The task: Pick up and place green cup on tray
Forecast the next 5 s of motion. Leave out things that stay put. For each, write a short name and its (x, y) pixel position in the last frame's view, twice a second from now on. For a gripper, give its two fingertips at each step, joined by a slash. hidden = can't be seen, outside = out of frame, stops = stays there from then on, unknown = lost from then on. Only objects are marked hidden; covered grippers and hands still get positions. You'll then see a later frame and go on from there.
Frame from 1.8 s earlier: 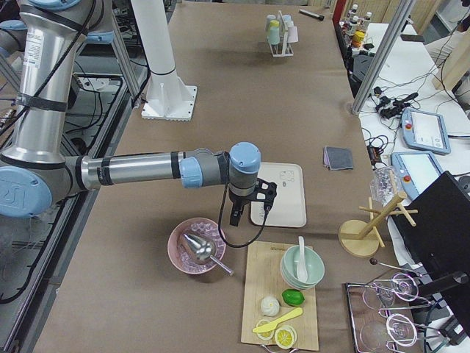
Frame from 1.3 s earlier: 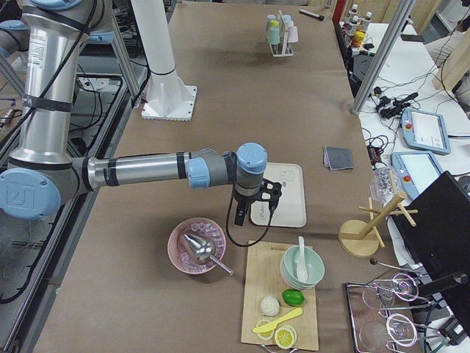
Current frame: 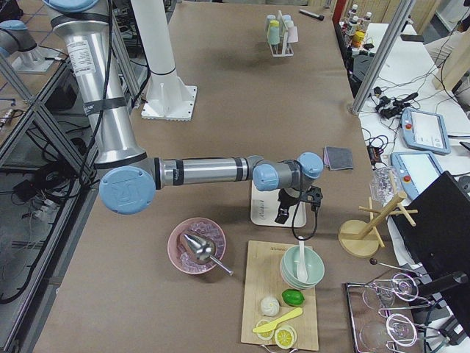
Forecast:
cream rectangular tray: (278, 194) (278, 194) (278, 194) (278, 194) (278, 194) (278, 193) (277, 189) (275, 180) (274, 171) (271, 152) (268, 125)
robot's left gripper: outside outside outside/(273, 2) (271, 7)/(265, 18) (266, 26)/(254, 37) (265, 29)/(252, 35) (267, 27)/(256, 28) (267, 34)/(258, 31) (267, 39)/(258, 34) stops
robot's right gripper: (279, 202)/(277, 222) (281, 208)/(279, 228) (279, 213)/(277, 229) (275, 219)/(274, 230) (273, 221)/(272, 229) (272, 222)/(271, 228) (272, 224)/(271, 225) (274, 217)/(274, 218) (268, 200)/(268, 201) (263, 181)/(263, 182) (260, 150)/(259, 151)

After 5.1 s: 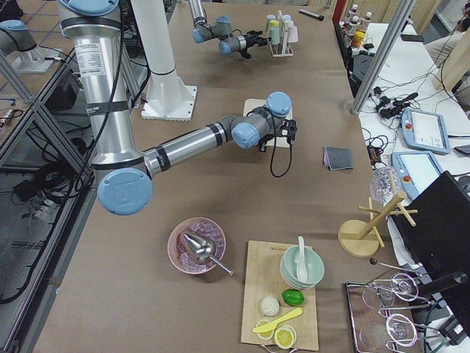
green cup: (274, 35) (274, 35) (274, 34) (274, 34) (273, 30) (273, 25) (276, 12) (277, 18) (274, 31) (261, 51) (248, 71)
cream rectangular tray: (267, 122) (261, 112) (255, 102) (249, 91) (247, 94) (246, 98) stops
robot's left gripper: (270, 40)/(262, 34) (275, 41)/(267, 35) (279, 43)/(271, 37) (280, 42)/(272, 36) (280, 40)/(273, 35) (277, 32)/(272, 28) (280, 19)/(275, 15) (284, 10)/(279, 10) (280, 28)/(275, 35) (265, 58)/(257, 66) (250, 79)/(239, 84)
robot's right gripper: (259, 146)/(259, 147) (253, 123)/(253, 124) (243, 111)/(243, 112) (239, 108)/(239, 108) (239, 110)/(239, 111) (243, 109)/(243, 116) (258, 107)/(257, 123) (262, 122)/(262, 140) (260, 153)/(261, 172) (257, 179)/(258, 200) (257, 196)/(257, 219)

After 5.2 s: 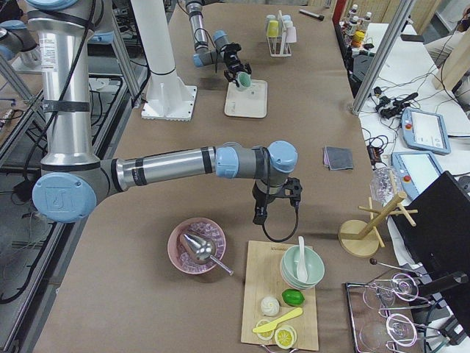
green cup: (243, 79) (246, 83) (249, 88) (250, 90) (250, 90) (250, 90) (248, 91) stops
robot's left gripper: (250, 84)/(239, 88) (253, 89)/(243, 92) (255, 91)/(245, 95) (257, 95)/(247, 98) (256, 95)/(246, 98) (256, 94)/(246, 97) (257, 92)/(243, 96) (257, 91)/(243, 95) (259, 81)/(244, 85) (275, 63)/(262, 71) (301, 42)/(291, 55)

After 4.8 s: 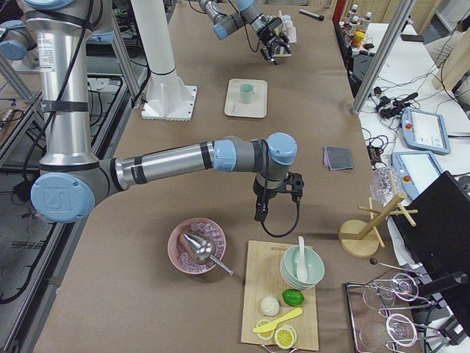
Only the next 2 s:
robot's left gripper: (289, 55)/(278, 66) (307, 24)/(302, 37) (298, 3)/(300, 12) outside outside

